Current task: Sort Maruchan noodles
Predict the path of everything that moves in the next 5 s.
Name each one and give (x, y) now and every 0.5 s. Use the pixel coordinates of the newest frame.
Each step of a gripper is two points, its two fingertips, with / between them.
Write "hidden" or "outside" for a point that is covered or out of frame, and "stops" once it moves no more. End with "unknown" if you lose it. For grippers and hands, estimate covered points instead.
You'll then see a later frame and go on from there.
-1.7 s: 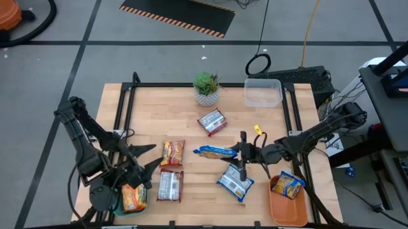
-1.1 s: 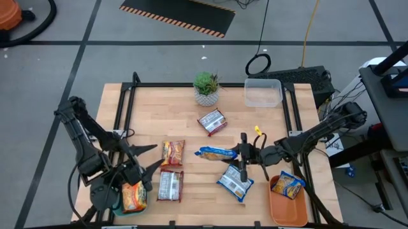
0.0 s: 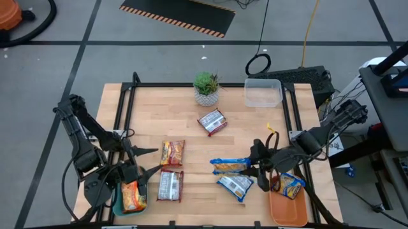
blue noodle packet: (231, 166) (254, 178) (274, 186) (285, 189) (288, 190) (288, 191) (286, 202) (285, 206) stops
robot's left gripper: (159, 150)/(164, 165) (159, 150)/(164, 165) (159, 149)/(164, 165) (160, 151)/(165, 166) (167, 153)/(169, 169) (167, 154)/(170, 169) (167, 154)/(170, 169) (169, 153)/(171, 168) (177, 154)/(178, 169) (177, 154)/(178, 168) (180, 147)/(182, 162)
robot's right gripper: (240, 172)/(240, 167) (266, 181)/(268, 177) (279, 191)/(282, 187) (297, 194)/(300, 190) (298, 195)/(300, 191) (296, 195)/(298, 191) (296, 194)/(299, 188) (294, 191)/(297, 185) (266, 164)/(270, 160) (243, 143)/(246, 137) (236, 152)/(237, 146)

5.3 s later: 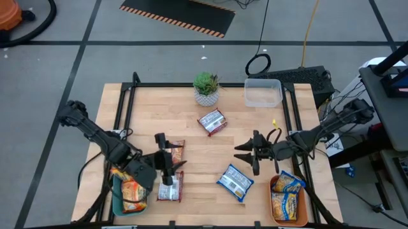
blue noodle packet: (235, 183) (235, 183) (235, 183) (235, 183) (235, 183) (235, 183) (236, 183) (237, 183) (237, 182) (228, 173) (216, 165)
robot's left gripper: (185, 146)/(187, 160) (197, 154)/(198, 168) (208, 175)/(205, 189) (216, 177)/(214, 190) (218, 171)/(217, 183) (218, 175)/(216, 187) (221, 173)/(221, 185) (220, 169)/(220, 179) (221, 170)/(221, 170) (220, 162)/(220, 162) (211, 156)/(211, 156)

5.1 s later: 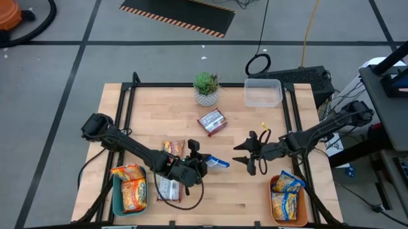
blue noodle packet: (214, 163) (214, 162) (215, 160) (215, 160) (216, 161) (218, 164) (220, 167) (229, 181) (240, 198) (261, 202) (283, 206)
robot's left gripper: (211, 155)/(211, 155) (211, 152)/(211, 152) (211, 152)/(211, 152) (211, 154)/(211, 154) (212, 154)/(212, 154) (211, 154)/(211, 155) (210, 152)/(211, 161) (203, 149)/(205, 159) (199, 148)/(200, 158) stops
robot's right gripper: (232, 158)/(234, 149) (221, 162)/(223, 150) (211, 161)/(214, 148) (216, 162)/(219, 150) (214, 165)/(215, 156) (215, 164)/(215, 158) (219, 166)/(219, 161) (226, 174)/(226, 170) (246, 200)/(246, 195) (273, 215)/(275, 210) (288, 205)/(291, 201)

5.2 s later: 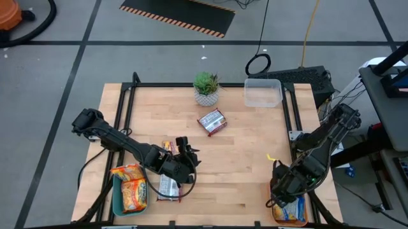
blue noodle packet: (292, 207) (306, 211) (304, 212) (298, 212) (296, 212) (294, 212) (290, 211) (283, 209) (276, 207) stops
robot's right gripper: (291, 201)/(296, 198) (311, 207)/(318, 206) (305, 206)/(312, 205) (300, 211)/(306, 210) (297, 213)/(303, 211) (292, 212)/(297, 209) (285, 209)/(293, 205) (275, 198)/(283, 190) (265, 200)/(272, 191) (265, 200)/(267, 188) (263, 207)/(261, 196)

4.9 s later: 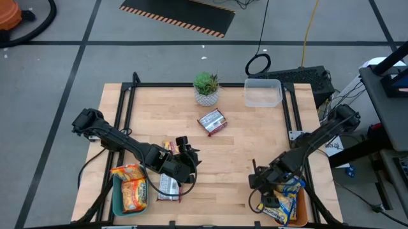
blue noodle packet: (277, 207) (280, 209) (280, 211) (278, 208) (281, 206) (284, 205) (286, 204) stops
robot's left gripper: (200, 150)/(201, 160) (200, 149)/(202, 159) (200, 149)/(202, 159) (200, 149)/(202, 159) (200, 150)/(201, 160) (200, 150)/(201, 160) (200, 150)/(201, 160) (200, 150)/(201, 160) (197, 148)/(198, 158) (193, 139)/(195, 149) (190, 141)/(192, 150)
robot's right gripper: (262, 204)/(260, 192) (268, 207)/(267, 203) (269, 211)/(269, 210) (273, 209)/(273, 209) (277, 207)/(277, 207) (290, 218)/(290, 218) (294, 209)/(294, 209) (258, 192)/(258, 192) (232, 145)/(232, 145) (216, 135)/(217, 133) (210, 144)/(212, 137)

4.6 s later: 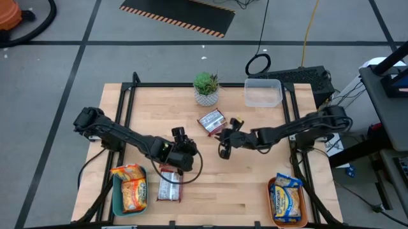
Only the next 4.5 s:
robot's left gripper: (192, 140)/(194, 149) (190, 141)/(192, 150) (190, 141)/(191, 150) (190, 134)/(192, 143) (190, 129)/(192, 138) (196, 128)/(198, 137) (198, 128)/(198, 136) (203, 126)/(203, 134) (206, 126)/(206, 134) (207, 124)/(207, 134)
robot's right gripper: (214, 137)/(215, 135) (208, 144)/(210, 137) (208, 137)/(210, 130) (207, 134)/(207, 130) (209, 131)/(209, 131) (211, 127)/(211, 127) (212, 126)/(212, 126) (213, 127)/(213, 127) (213, 127)/(213, 127) (211, 130)/(211, 130)

